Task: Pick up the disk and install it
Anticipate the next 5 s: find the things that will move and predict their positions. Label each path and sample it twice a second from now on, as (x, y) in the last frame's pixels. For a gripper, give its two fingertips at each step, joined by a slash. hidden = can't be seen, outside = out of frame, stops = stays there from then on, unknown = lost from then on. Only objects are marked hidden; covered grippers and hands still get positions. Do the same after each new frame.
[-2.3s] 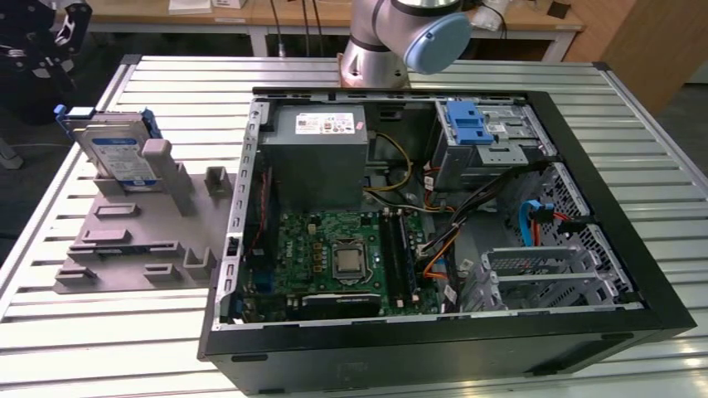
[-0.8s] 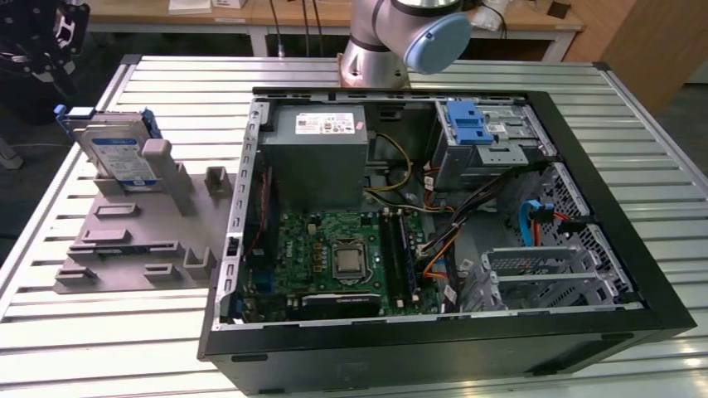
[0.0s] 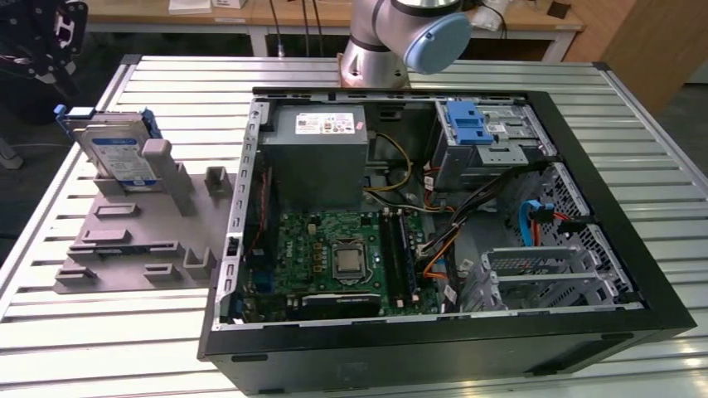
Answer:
gripper: (74, 92)/(73, 93) (74, 93)/(74, 93) (74, 93)/(74, 93) (74, 93)/(74, 93) (74, 94)/(73, 94) (74, 95)/(74, 96) (75, 97)/(74, 97) (74, 98)/(74, 99) (72, 98)/(71, 99) (77, 95)/(69, 103) (82, 91)/(66, 111)

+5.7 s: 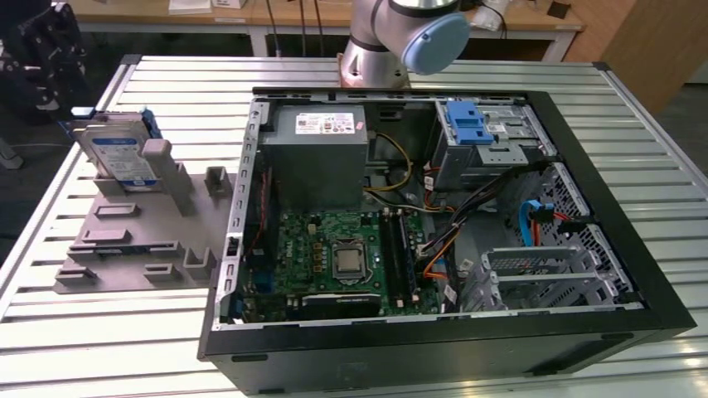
gripper: (86, 94)/(69, 118) (89, 96)/(72, 121) (90, 100)/(74, 124) (91, 103)/(75, 127) (93, 106)/(77, 130) (96, 110)/(80, 134) (96, 112)/(81, 134) (96, 114)/(83, 135) (97, 117)/(85, 137) stops

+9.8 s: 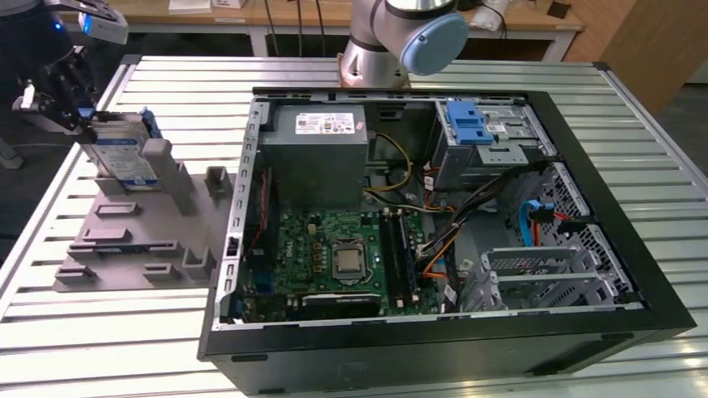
hard disk in blue caddy: (118, 149) (118, 148) (118, 147) (117, 146) (116, 144) (115, 141) (114, 138) (112, 135) (111, 133) (109, 129) (108, 127)
gripper: (98, 128)/(90, 141) (98, 128)/(90, 141) (98, 127)/(90, 140) (96, 125)/(89, 138) (95, 123)/(87, 136) (93, 119)/(85, 133) (91, 116)/(83, 129) (89, 113)/(81, 126) (87, 109)/(79, 122) (85, 105)/(76, 119) (83, 102)/(74, 115)

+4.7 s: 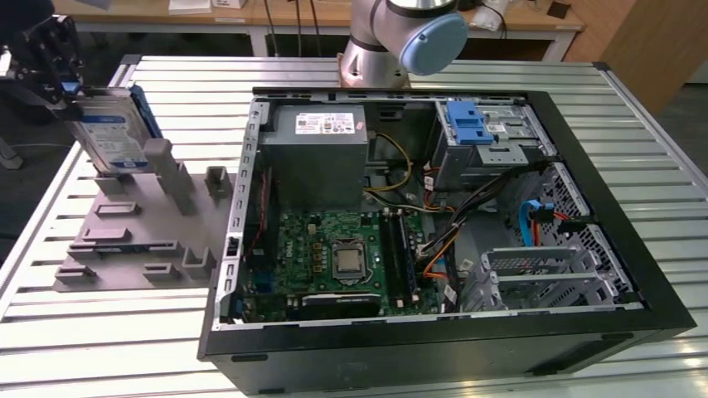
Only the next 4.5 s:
hard disk in blue caddy: (108, 128) (107, 125) (106, 123) (105, 123) (105, 122) (104, 121) (103, 120) stops
gripper: (84, 104)/(75, 117) (82, 101)/(73, 114) (81, 99)/(72, 112) (80, 98)/(71, 111) (80, 97)/(71, 110) (79, 96)/(70, 109) (78, 95)/(69, 108) (77, 93)/(68, 106) stops

